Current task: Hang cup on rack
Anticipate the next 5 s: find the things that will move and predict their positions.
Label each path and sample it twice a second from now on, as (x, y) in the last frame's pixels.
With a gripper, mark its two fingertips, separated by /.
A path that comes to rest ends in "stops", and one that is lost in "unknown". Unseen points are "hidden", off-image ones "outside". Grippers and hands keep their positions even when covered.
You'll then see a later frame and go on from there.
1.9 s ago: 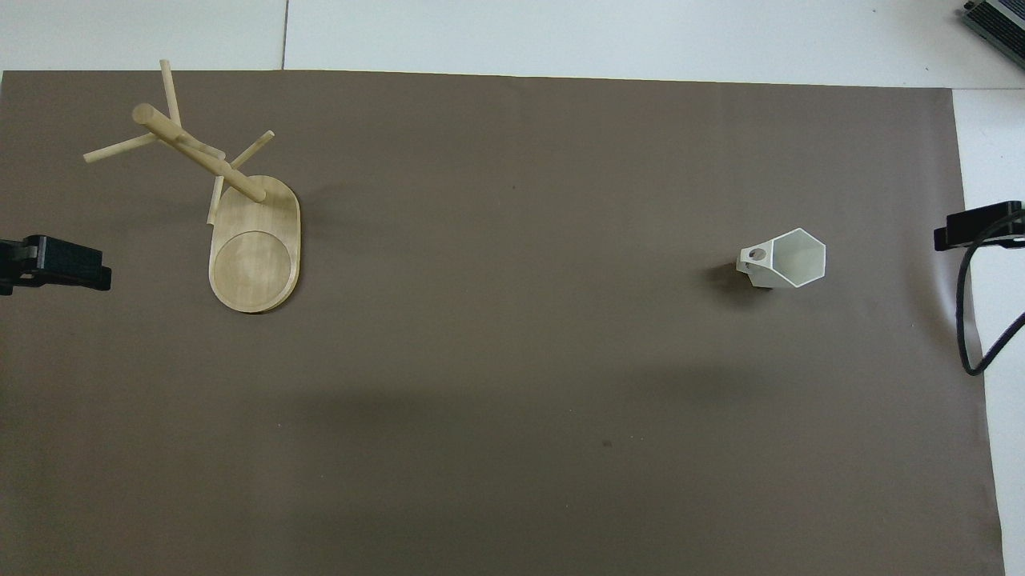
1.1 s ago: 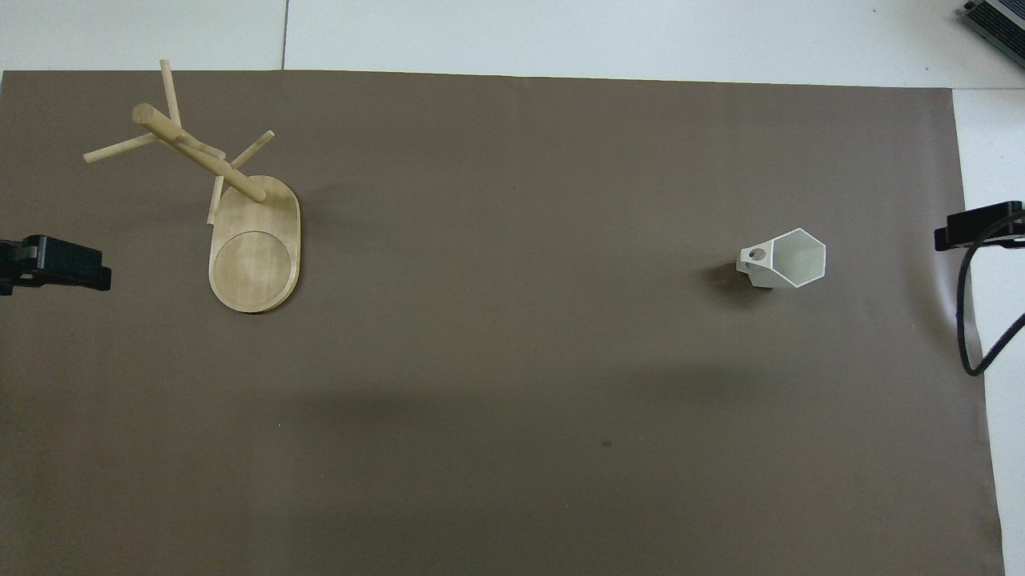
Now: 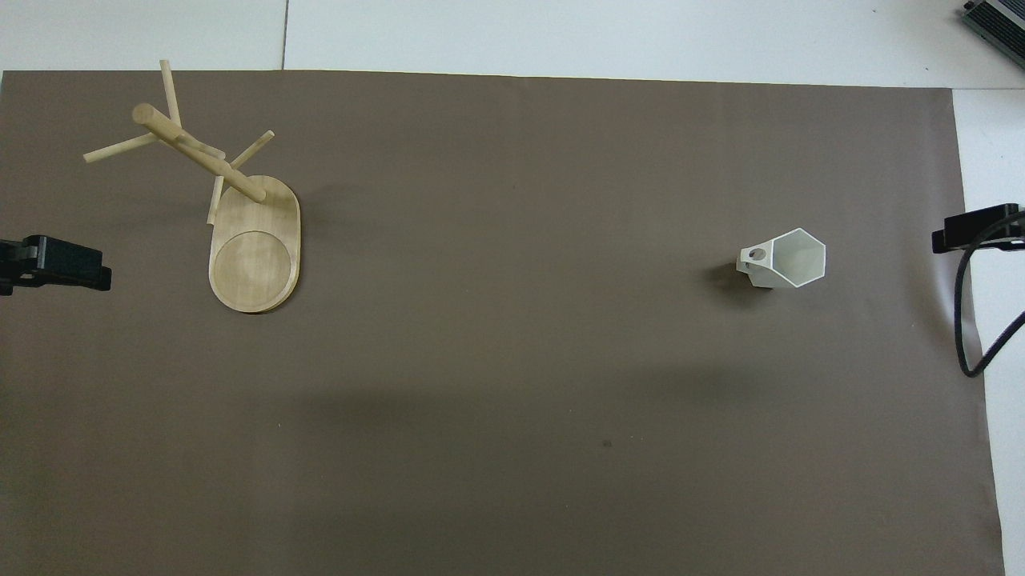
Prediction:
robot's right gripper: outside/(941, 243) outside/(941, 244) outside/(938, 241) (1015, 237)/(929, 235) (990, 236)/(909, 234) (946, 237)/(872, 236) (904, 240)/(838, 239) (876, 238)/(815, 235) (864, 247)/(805, 241) (856, 258)/(797, 252) (853, 260)/(797, 254)

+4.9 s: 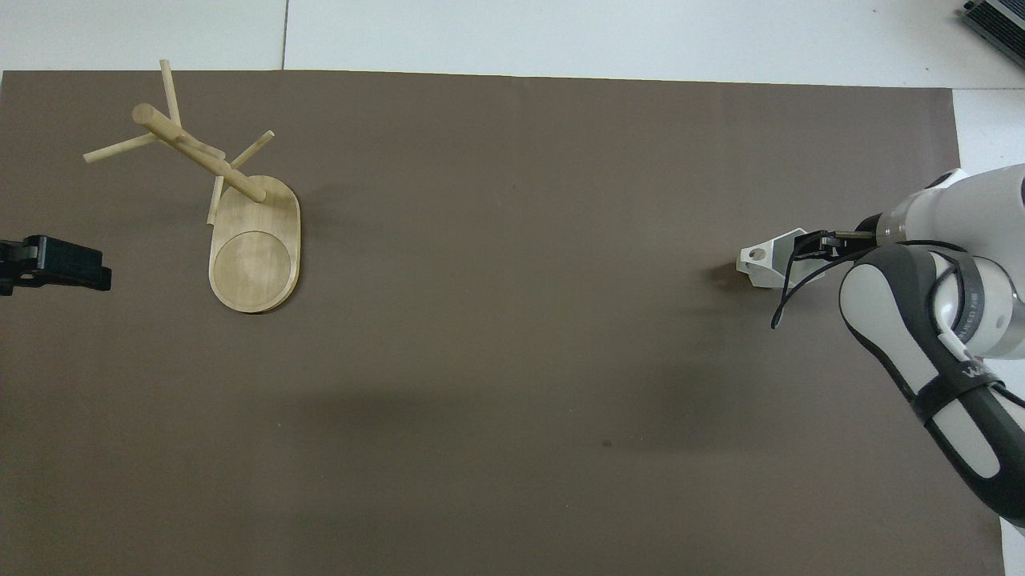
white hexagonal cup: (785, 259) (785, 259) (785, 254) (791, 254) (795, 251) (810, 236) (837, 231) (860, 235) (881, 255) (897, 272) (889, 275)
robot's left gripper: (98, 281)/(4, 286) (98, 281)/(4, 286) (98, 281)/(4, 286) (98, 281)/(4, 286) (98, 281)/(4, 286) (98, 281)/(4, 286) (102, 281)/(8, 292) (117, 293)/(26, 319) (149, 334)/(67, 378) (177, 318)/(122, 392) (200, 282)/(174, 368)
robot's right gripper: (853, 260)/(797, 254) (838, 261)/(804, 256) (827, 260)/(812, 257) (821, 257)/(818, 257) (825, 252)/(822, 252) (842, 240)/(839, 240) (874, 232)/(870, 231) (903, 234)/(900, 234) (927, 255)/(923, 254) (945, 274)/(940, 274) (943, 276)/(939, 276)

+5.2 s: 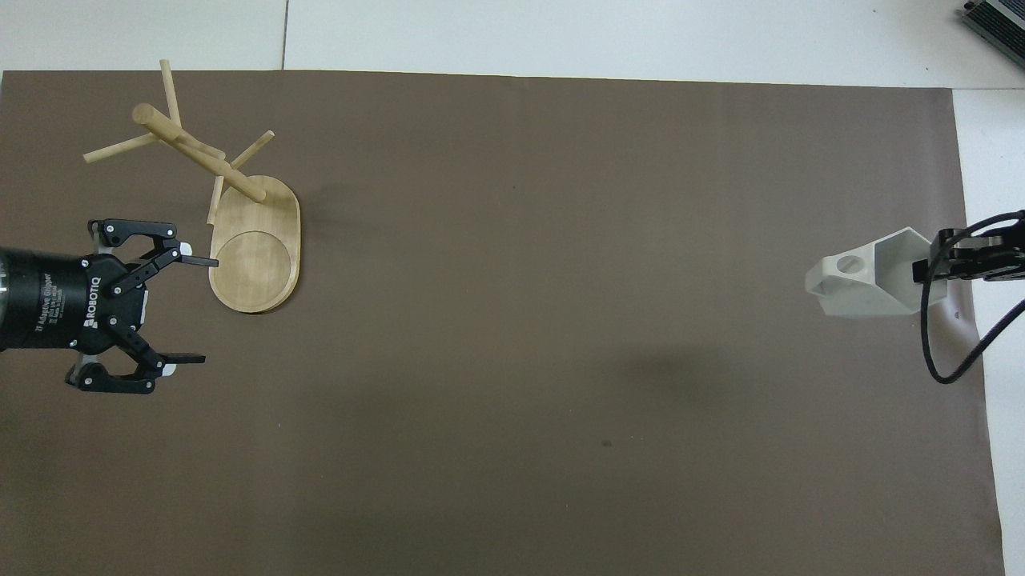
white hexagonal cup: (878, 274) (802, 273) (707, 280) (608, 290) (522, 291) (477, 294) (449, 301) (442, 304) (438, 305) (433, 308) (430, 314)
robot's left gripper: (208, 266)/(196, 354) (231, 251)/(232, 340) (255, 237)/(265, 322) (303, 226)/(315, 310) (361, 224)/(377, 303) (387, 227)/(403, 308) (398, 241)/(411, 321) (411, 261)/(418, 342) (423, 281)/(426, 348) (420, 284)/(422, 349) (413, 291)/(414, 354)
robot's right gripper: (922, 273)/(918, 273) (840, 269)/(837, 268) (742, 283)/(739, 282) (650, 291)/(647, 290) (567, 295)/(564, 294) (507, 305)/(504, 303) (491, 308)/(487, 307) (489, 311)/(485, 309) (486, 312)/(482, 311) (482, 315)/(479, 313) (501, 320)/(461, 305)

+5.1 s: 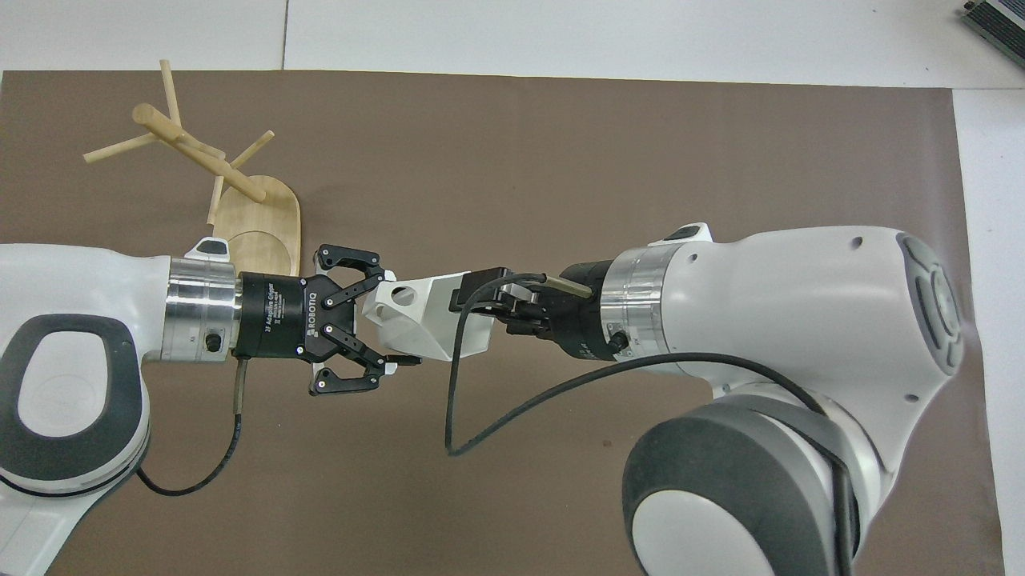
white hexagonal cup: (429, 315) (401, 310) (340, 289) (306, 260) (282, 221) (282, 196) (274, 179) (263, 171) (259, 164) (254, 161) (247, 158)
robot's left gripper: (413, 292)/(414, 355) (380, 299)/(386, 355) (313, 290)/(328, 337) (279, 269)/(303, 309) (250, 234)/(285, 267) (263, 213)/(302, 240) (243, 197)/(286, 218) (240, 193)/(284, 212) (238, 190)/(282, 207) (233, 186)/(277, 201) (229, 185)/(273, 197)
robot's right gripper: (507, 322)/(458, 303) (520, 324)/(453, 298) (522, 320)/(453, 299) (535, 308)/(467, 293) (578, 283)/(509, 277) (633, 256)/(563, 258) (676, 233)/(608, 246) (752, 210)/(686, 219) (826, 197)/(758, 211) (900, 202)/(830, 216) (958, 206)/(878, 225)

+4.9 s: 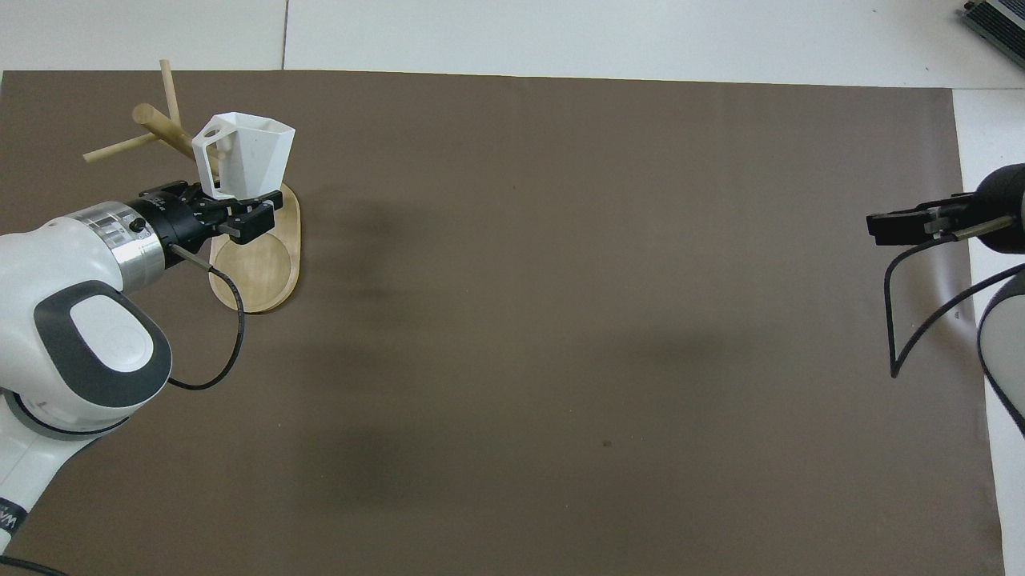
robot's left gripper: (228, 185)/(273, 197) (224, 186)/(268, 195) (218, 185)/(263, 193) (191, 184)/(249, 193) (183, 190)/(239, 197) (149, 203)/(204, 214) (115, 225)/(175, 249) (76, 205)/(136, 253) (26, 211)/(66, 285) (60, 204)/(57, 289) (123, 270)/(63, 331)
robot's right gripper: (954, 204)/(874, 224) (991, 219)/(910, 235) (1005, 242)/(922, 248) (1009, 257)/(925, 260) (1008, 268)/(924, 268) (1009, 276)/(924, 277) stops

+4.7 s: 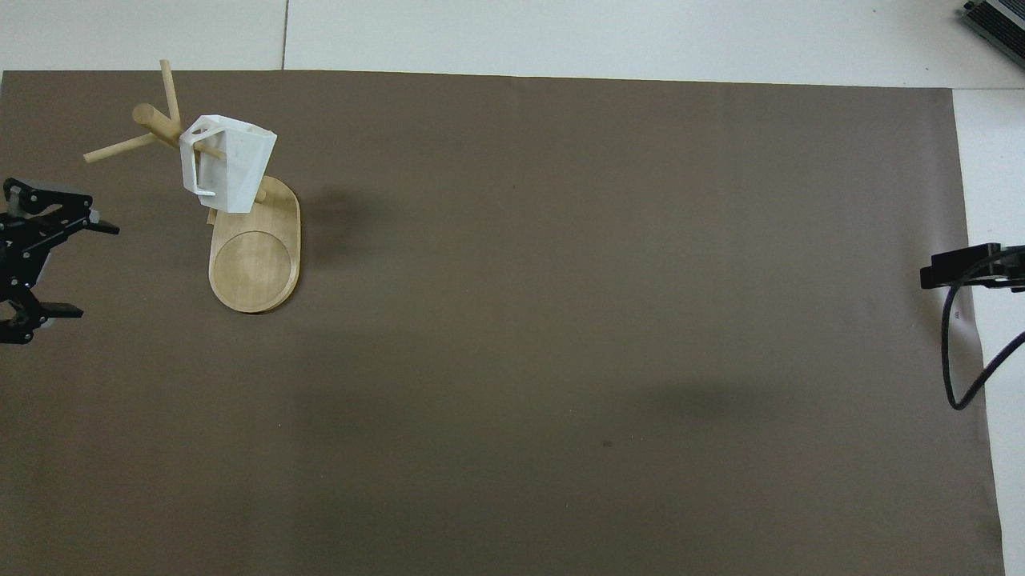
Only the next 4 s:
robot's left gripper: (104, 232)/(69, 308) (123, 289)/(45, 328) (105, 301)/(18, 306) (118, 298)/(26, 295) (135, 275)/(48, 276) (135, 282)/(48, 282) (130, 288)/(42, 288) stops

